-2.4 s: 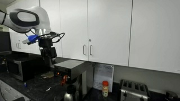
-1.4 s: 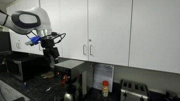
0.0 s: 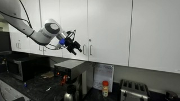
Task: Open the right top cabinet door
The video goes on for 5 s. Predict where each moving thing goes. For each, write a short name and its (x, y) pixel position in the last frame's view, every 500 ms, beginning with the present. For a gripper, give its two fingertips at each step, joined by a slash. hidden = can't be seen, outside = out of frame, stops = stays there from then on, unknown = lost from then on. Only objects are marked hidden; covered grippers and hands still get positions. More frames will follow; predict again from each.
gripper: (82, 52)/(76, 55) (86, 48)/(82, 51) (90, 47)/(85, 50) (90, 47)/(86, 50) (90, 46)/(86, 49) (89, 43)/(86, 47) (90, 45)/(86, 49) (91, 48)/(88, 52) (94, 47)/(91, 51) (95, 46)/(92, 50) (94, 44)/(91, 48)

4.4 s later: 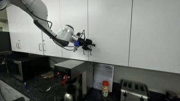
white cabinet door: (109, 31) (109, 32) (108, 32) (108, 32) (107, 32) (107, 33) (106, 33) (106, 33) (106, 34) (107, 35) (110, 37)
gripper: (95, 46)/(92, 50) (94, 45)/(92, 49) (93, 43)/(90, 47) (91, 44)/(89, 48) (90, 44)/(88, 48) (90, 44)/(88, 48) (89, 45)/(87, 48) (89, 46)/(87, 49) (89, 47)/(87, 50) (91, 47)/(89, 50) (95, 39)/(96, 43)

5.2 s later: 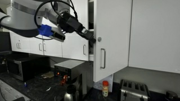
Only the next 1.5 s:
white cabinet door: (111, 37) (114, 38) (116, 39) (118, 39)
gripper: (93, 37)/(95, 42) (79, 38)/(84, 45) (76, 43)/(75, 47) (74, 45)/(68, 46)

